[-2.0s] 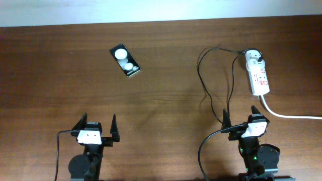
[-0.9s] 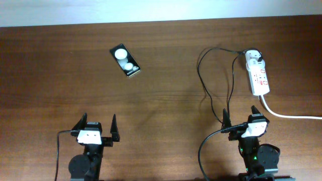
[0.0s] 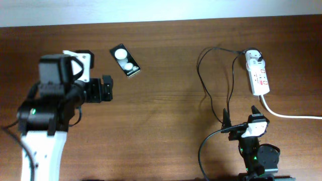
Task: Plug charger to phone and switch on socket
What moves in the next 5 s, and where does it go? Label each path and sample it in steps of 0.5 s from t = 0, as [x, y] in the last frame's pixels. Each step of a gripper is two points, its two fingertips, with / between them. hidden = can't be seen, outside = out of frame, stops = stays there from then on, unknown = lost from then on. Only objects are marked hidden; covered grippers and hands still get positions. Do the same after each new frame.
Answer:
black smartphone: [125, 60] [125, 60] [125, 60] [125, 60] [125, 62] [126, 67] [129, 67] [125, 56] [111, 50] [109, 86] [143, 97]
robot's left gripper: [81, 81]/[110, 82] [92, 78]/[117, 73] [104, 48]/[125, 37] [116, 64]/[135, 55] [118, 66]/[131, 59] [119, 73]/[139, 69] [122, 70]/[138, 67] [117, 62]/[133, 60] [107, 39]/[127, 36] [95, 91]/[117, 88] [141, 102]/[155, 92]

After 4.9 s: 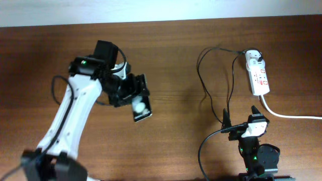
black smartphone: [139, 98] [159, 93] [157, 89] [138, 103] [137, 113] [152, 87] [161, 83] [162, 85] [164, 93] [176, 102] [167, 105]
robot's left gripper: [132, 102]/[147, 94] [154, 99]/[163, 83] [151, 94]/[161, 80] [133, 107]/[144, 95] [132, 117]/[144, 108] [145, 92]/[156, 80] [154, 89]/[165, 76] [155, 91]/[167, 79] [153, 89]/[162, 77] [81, 143]/[107, 132] [129, 123]/[128, 107]
robot's right gripper: [225, 110]/[252, 107] [225, 110]/[252, 107] [218, 112]/[240, 108] [195, 147]/[199, 135] [197, 145]/[201, 132] [173, 119]/[191, 108] [154, 96]/[172, 95] [159, 94]/[164, 94] [165, 96]/[165, 96] [183, 104]/[184, 105] [167, 101]/[168, 101]

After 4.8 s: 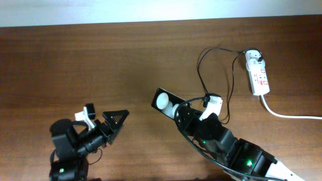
black smartphone: [173, 106] [155, 104] [137, 102] [139, 108] [144, 111] [147, 109] stops
black charger cable: [221, 80] [221, 80] [221, 80] [221, 80] [221, 80] [221, 80] [222, 87] [219, 94] [218, 95] stops
robot's left gripper: [119, 123]/[126, 112] [131, 113]/[126, 94] [136, 98]/[135, 97] [140, 117]/[140, 117] [148, 109]/[148, 108] stops
robot's right gripper: [180, 108]/[181, 108] [144, 103]/[144, 103] [144, 103]/[145, 105] [177, 117]/[196, 133] [208, 60]/[228, 72] [201, 52]/[212, 58] [199, 68]/[199, 68] [171, 89]/[186, 86] [204, 67]/[207, 68] [171, 96]/[186, 92] [183, 71]/[195, 72]

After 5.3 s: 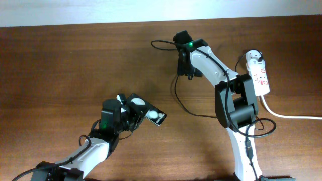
black smartphone: [146, 109] [146, 109] [146, 109] [153, 103] [148, 92] [147, 91] [147, 94] [147, 94] [147, 94] [148, 93] [152, 104]
black charger cable: [217, 96] [217, 95] [219, 96] [228, 102] [223, 116] [219, 119] [215, 120] [215, 120] [215, 120] [213, 119] [212, 123]
robot's left gripper: [148, 108]/[148, 107] [148, 108]/[148, 107] [148, 107]/[148, 107] [154, 103]/[154, 103] [149, 86]/[149, 86] [152, 92]/[152, 92] [152, 92]/[152, 92] [151, 92]/[151, 92] [151, 93]/[151, 93] [153, 92]/[153, 92] [153, 97]/[153, 97]
robot's right gripper: [185, 72]/[197, 73] [176, 67]/[187, 69] [182, 72]/[183, 72] [195, 77]/[195, 77] [191, 125]/[192, 125] [168, 129]/[168, 129] [165, 129]/[165, 129] [164, 128]/[164, 128] [163, 127]/[163, 127] [160, 124]/[160, 124] [155, 116]/[157, 115]

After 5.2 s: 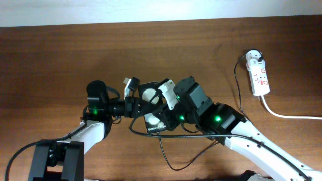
black smartphone: [153, 108] [161, 87] [167, 90] [170, 94] stops
black charger cable: [211, 125] [217, 117] [218, 118] stops
robot's left gripper: [158, 108]/[158, 108] [165, 89]/[165, 89] [174, 71]/[175, 71] [173, 95]/[173, 95] [170, 94]/[171, 93] [167, 93]/[173, 92] [164, 94]/[173, 92] [158, 95]/[167, 94] [131, 100]/[153, 101] [68, 96]/[99, 89] [67, 131]/[98, 126]
robot's right gripper: [154, 113]/[158, 109] [196, 138]/[216, 120] [201, 145]/[224, 126] stops

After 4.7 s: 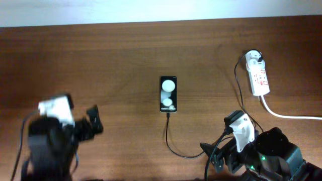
robot's left gripper: [66, 115]/[96, 107] [67, 131]/[98, 126] [70, 161]/[102, 160] [76, 168]/[106, 166] [76, 168]/[106, 166] [76, 168]/[106, 166] [76, 168]/[106, 166] [78, 174]/[107, 172] [60, 149]/[94, 150] [80, 112]/[108, 112] [88, 116]/[113, 114]
robot's right gripper: [201, 144]/[224, 125] [201, 144]/[225, 125] [199, 124]/[223, 108] [265, 64]/[265, 64] [269, 70]/[269, 70] [267, 68]/[267, 68] [274, 76]/[274, 76] [306, 8]/[306, 9] [296, 100]/[296, 100] [295, 125]/[299, 122] [293, 128]/[300, 122]

